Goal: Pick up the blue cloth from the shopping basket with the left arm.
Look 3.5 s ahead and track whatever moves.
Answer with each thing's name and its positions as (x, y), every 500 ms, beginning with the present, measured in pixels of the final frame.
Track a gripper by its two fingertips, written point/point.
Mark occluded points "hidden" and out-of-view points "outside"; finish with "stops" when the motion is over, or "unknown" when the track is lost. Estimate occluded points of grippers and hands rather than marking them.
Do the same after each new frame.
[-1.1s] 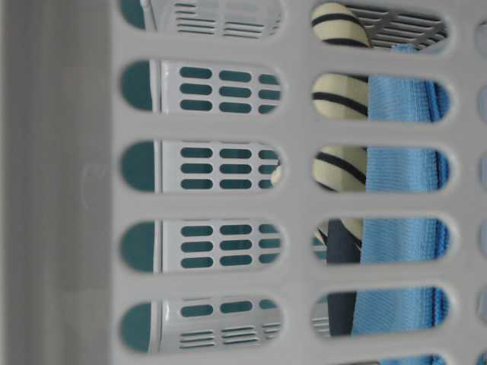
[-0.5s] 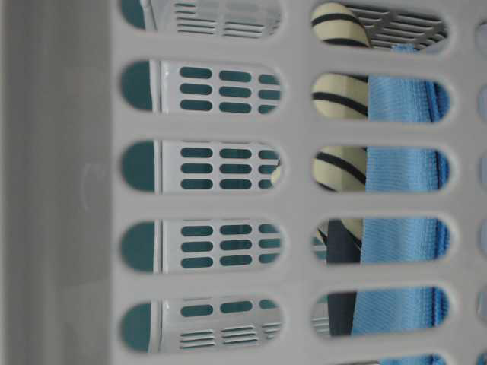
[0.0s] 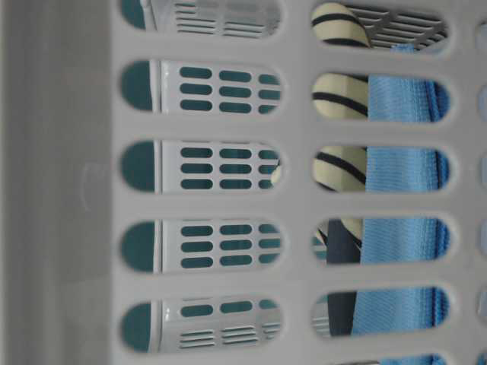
black robot gripper: outside (221, 199)/(228, 208) (318, 194)/(322, 208) (417, 190)/(417, 207) outside outside outside outside

